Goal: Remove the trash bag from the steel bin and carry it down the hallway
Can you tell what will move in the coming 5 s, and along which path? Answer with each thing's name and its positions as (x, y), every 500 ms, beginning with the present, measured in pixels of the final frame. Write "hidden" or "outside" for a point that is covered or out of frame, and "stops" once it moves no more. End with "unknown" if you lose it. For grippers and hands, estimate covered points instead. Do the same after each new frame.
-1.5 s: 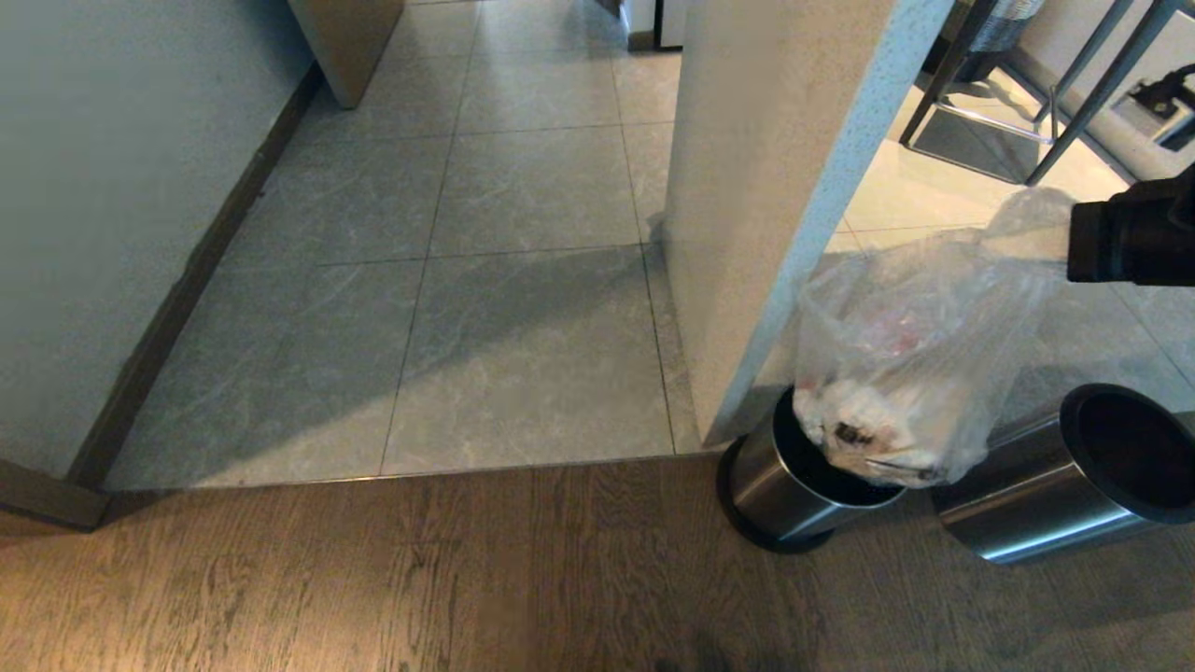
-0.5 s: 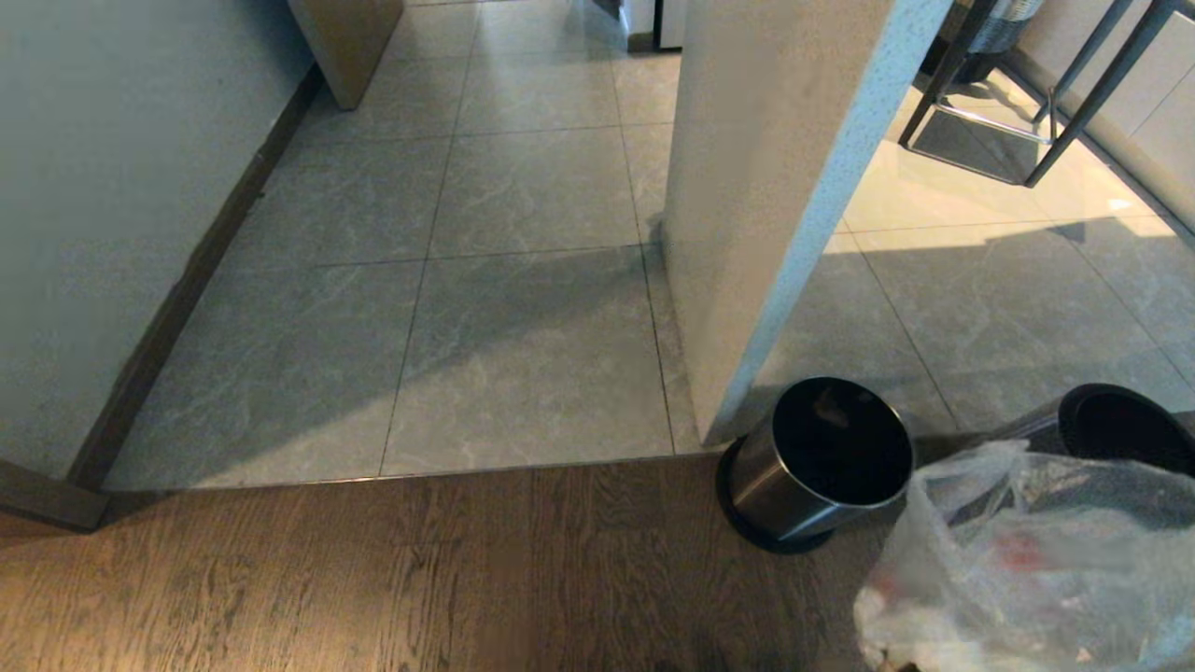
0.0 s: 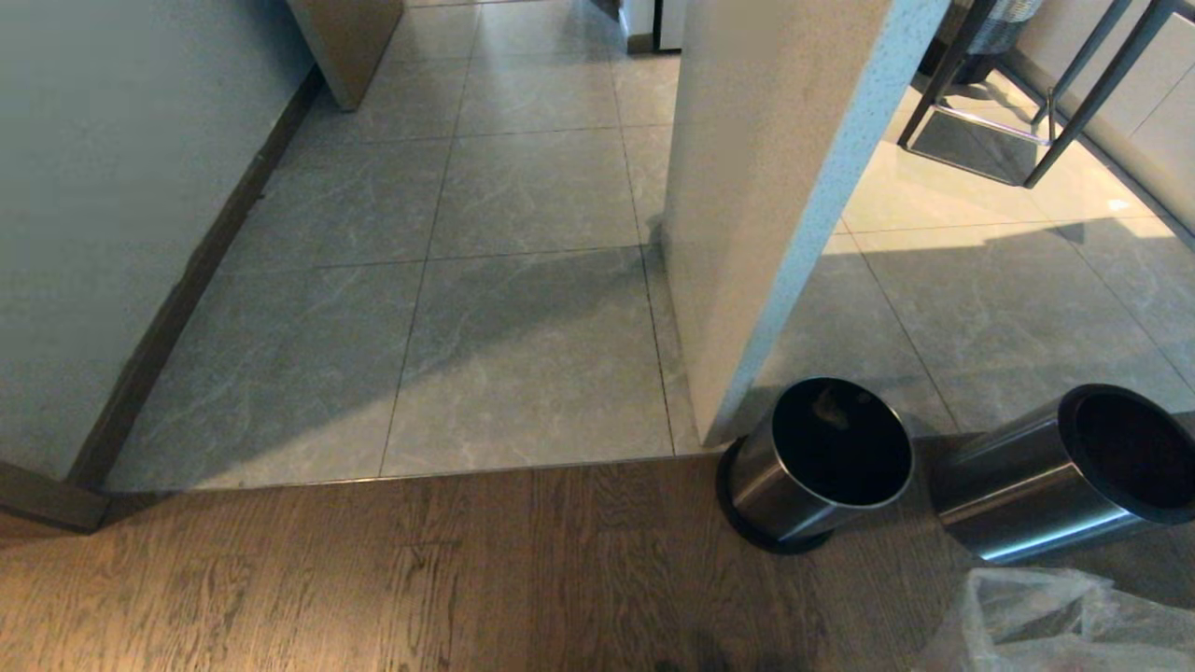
translucent plastic trash bag: (1068, 642) (1059, 640) (1050, 639) (1045, 638) (1040, 638) (1047, 633) (1055, 648) stops

